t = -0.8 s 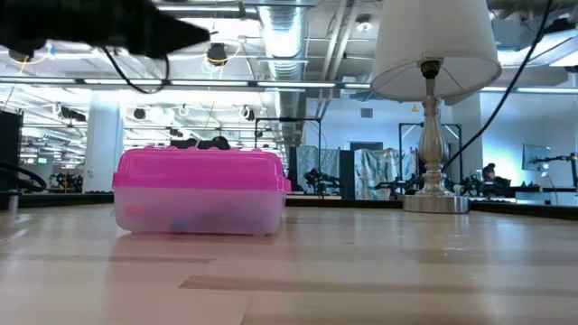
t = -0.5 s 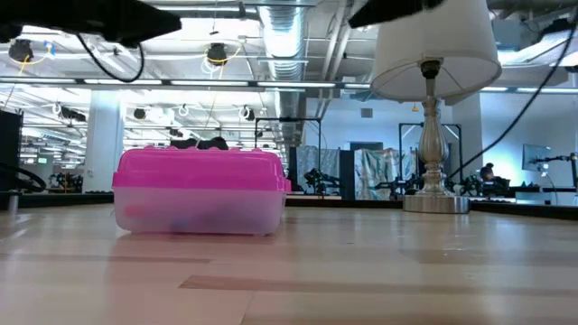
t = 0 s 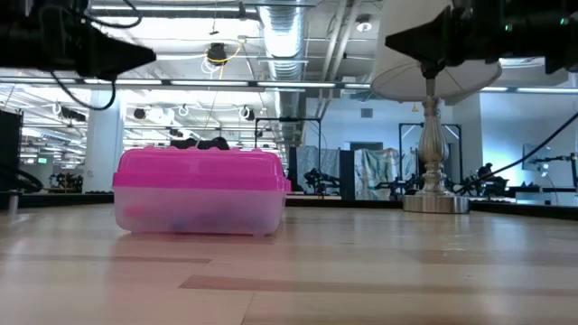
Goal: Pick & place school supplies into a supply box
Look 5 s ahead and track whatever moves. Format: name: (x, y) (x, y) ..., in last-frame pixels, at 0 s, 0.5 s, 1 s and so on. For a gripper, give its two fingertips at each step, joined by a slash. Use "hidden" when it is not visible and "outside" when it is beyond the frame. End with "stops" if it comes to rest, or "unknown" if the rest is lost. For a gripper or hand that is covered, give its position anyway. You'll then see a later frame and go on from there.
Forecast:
robot's left gripper: (157, 54)/(154, 52) (158, 80)/(155, 78) stops
robot's right gripper: (383, 39)/(383, 39) (400, 77)/(400, 77) (406, 70)/(406, 70) (436, 42)/(436, 42) (453, 59)/(453, 59) (448, 84)/(448, 84) stops

